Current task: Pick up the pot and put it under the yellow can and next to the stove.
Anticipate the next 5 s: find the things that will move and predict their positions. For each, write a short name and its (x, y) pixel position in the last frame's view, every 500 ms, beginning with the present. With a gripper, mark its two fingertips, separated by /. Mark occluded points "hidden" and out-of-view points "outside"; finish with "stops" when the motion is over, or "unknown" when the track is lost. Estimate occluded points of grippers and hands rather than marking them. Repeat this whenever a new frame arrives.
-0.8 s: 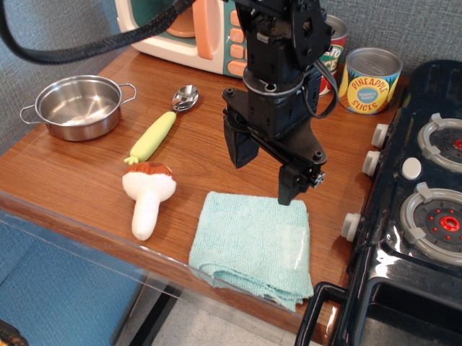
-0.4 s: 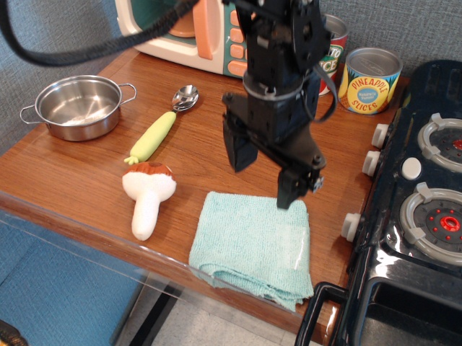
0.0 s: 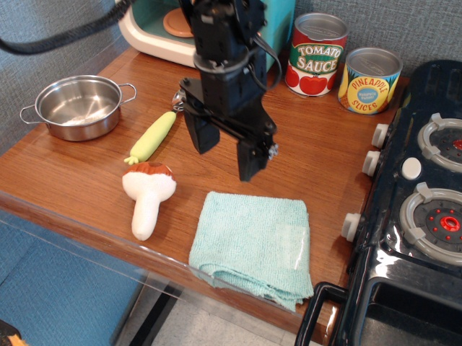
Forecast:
small silver pot: (79, 108) (79, 108) (79, 108) (79, 108) (78, 107) (69, 93) (166, 56) (225, 99) (284, 142) stops
black robot gripper: (206, 149)/(248, 177) (118, 102)/(158, 127) (84, 94)/(122, 116) (79, 107)/(111, 125) (85, 118)/(106, 132) (87, 96)/(99, 108) (191, 60)/(201, 71) (248, 110)/(257, 122) (305, 160)/(313, 173) (297, 144)/(322, 166) (292, 126)/(334, 156)

